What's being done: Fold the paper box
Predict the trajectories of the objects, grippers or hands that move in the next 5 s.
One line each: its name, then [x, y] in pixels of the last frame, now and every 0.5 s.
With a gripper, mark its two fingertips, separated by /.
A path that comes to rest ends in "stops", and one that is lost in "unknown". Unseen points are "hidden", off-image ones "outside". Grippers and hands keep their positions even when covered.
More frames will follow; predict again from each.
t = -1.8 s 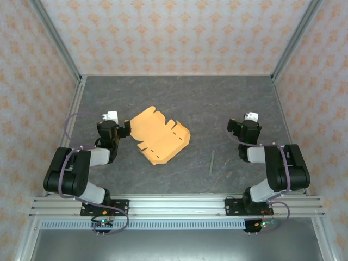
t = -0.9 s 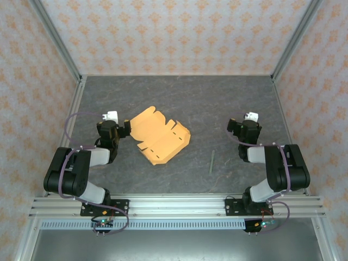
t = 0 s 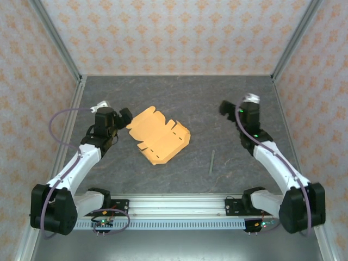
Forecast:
yellow paper box: [159, 135] [159, 135] [159, 135] [159, 135] [161, 132] [163, 128] [164, 125] [164, 130] [165, 134] stops
robot's left gripper: [109, 120]/[125, 112] [123, 134]/[137, 127] [126, 136]/[136, 131] [131, 136]/[138, 133] [121, 126]/[132, 121] [147, 92]/[159, 98] [166, 102]/[172, 117] [172, 109]/[174, 121] [173, 114]/[173, 121] [175, 116]/[175, 120] [176, 115]/[177, 120]
robot's right gripper: [226, 102]/[244, 109] [184, 133]/[197, 132] [180, 128]/[191, 126] [182, 128]/[185, 127] [186, 122]/[186, 122] [184, 107]/[184, 107] [184, 108]/[184, 108] [185, 110]/[185, 110] [185, 112]/[185, 112] stops

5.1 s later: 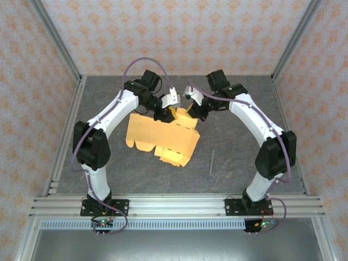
yellow paper box: [164, 136] [163, 135] [162, 135] [160, 132] [162, 130] [164, 129] [164, 118] [165, 123] [167, 123] [164, 121] [163, 118]
robot's left gripper: [176, 115]/[177, 119] [179, 111]/[180, 118] [179, 113]/[179, 113] [169, 107]/[169, 107] [169, 104]/[169, 104] [167, 102]/[168, 102] [156, 90]/[161, 92] [145, 86]/[156, 95] [149, 104]/[157, 117] [162, 107]/[163, 111] [163, 107]/[164, 108]
robot's right gripper: [186, 114]/[186, 114] [184, 112]/[184, 111] [183, 112]/[183, 112] [190, 118]/[200, 110] [184, 127]/[192, 123] [184, 123]/[184, 123] [189, 118]/[189, 118] [192, 118]/[192, 118] [195, 116]/[195, 116] [193, 115]/[193, 115] [191, 107]/[191, 107]

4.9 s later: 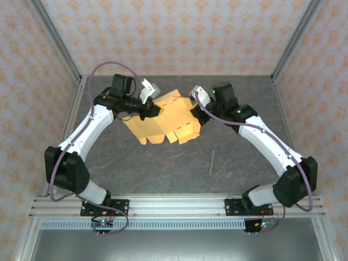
yellow paper box: [163, 118] [163, 116] [165, 113] [168, 121] [171, 126] [172, 128] stops
robot's left gripper: [163, 109]/[163, 110] [164, 103]/[165, 104] [158, 101]/[163, 104] [155, 101]/[161, 105] [141, 103]/[151, 104] [156, 124]/[163, 123] [173, 127]/[175, 126] [176, 129]/[176, 129] [178, 129]/[178, 129] stops
robot's right gripper: [191, 109]/[191, 109] [190, 104]/[190, 104] [193, 105]/[193, 105] [193, 106]/[193, 106] [194, 123]/[195, 123] [195, 120]/[195, 120] [197, 124]/[197, 124] [197, 122]/[197, 122] [199, 121]/[199, 121] [195, 118]/[195, 118] [188, 115]/[188, 115]

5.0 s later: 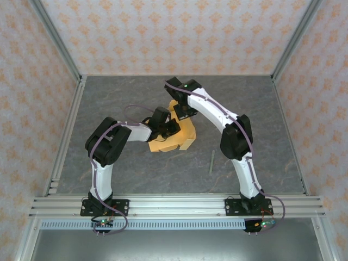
yellow paper box: [173, 129] [173, 130] [176, 130] [181, 130] [182, 130] [184, 132] [185, 135] [185, 136] [183, 134] [181, 132] [180, 132]
robot's left gripper: [179, 129]/[179, 129] [179, 129]/[179, 129] [170, 131]/[175, 128] [164, 137]/[169, 135] [165, 139]/[169, 137] [162, 139]/[167, 137] [147, 128]/[154, 126] [153, 108]/[160, 105] [160, 104]/[166, 101] [163, 102]/[168, 99] [167, 105]/[171, 101]
robot's right gripper: [188, 115]/[188, 115] [186, 115]/[186, 115] [188, 112]/[188, 112] [191, 108]/[191, 108] [191, 109]/[191, 109] [190, 111]/[190, 111] [190, 112]/[190, 112] [189, 112]/[189, 112] [186, 110]/[186, 110] stops

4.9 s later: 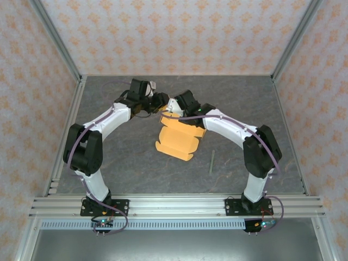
yellow paper box: [181, 132] [180, 130] [179, 130] [180, 130] [180, 130] [179, 129] [177, 127] [178, 130] [177, 129] [176, 128] [176, 127]
robot's left gripper: [166, 105]/[170, 101] [169, 102]/[174, 98] [166, 97]/[170, 94] [167, 100]/[171, 97] [169, 101]/[172, 97] [158, 99]/[163, 97] [163, 118]/[168, 120] [160, 117]/[165, 119] [157, 117]/[164, 119] [159, 114]/[166, 116] [164, 115]/[166, 116]

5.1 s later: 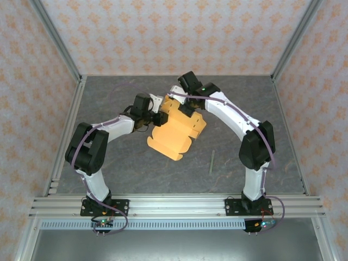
yellow paper box: [176, 127] [176, 127] [176, 128] [176, 129] [176, 129] [174, 129] [174, 129] [178, 135] [182, 138] [184, 134] [185, 132]
robot's left gripper: [165, 116]/[168, 117] [168, 117]/[173, 118] [160, 114]/[166, 116] [165, 110]/[171, 111] [163, 102]/[170, 104] [168, 103]/[172, 104] [170, 105]/[174, 107] [153, 115]/[159, 117] [138, 120]/[147, 119] [144, 120]/[153, 121] [150, 120]/[158, 120]
robot's right gripper: [185, 107]/[185, 107] [185, 107]/[185, 107] [186, 107]/[186, 107] [186, 108]/[186, 108] [185, 108]/[185, 108] [184, 107]/[184, 107] [183, 107]/[183, 107] [187, 108]/[187, 108] [182, 114]/[182, 114] [182, 109]/[182, 109] [182, 110]/[182, 110]

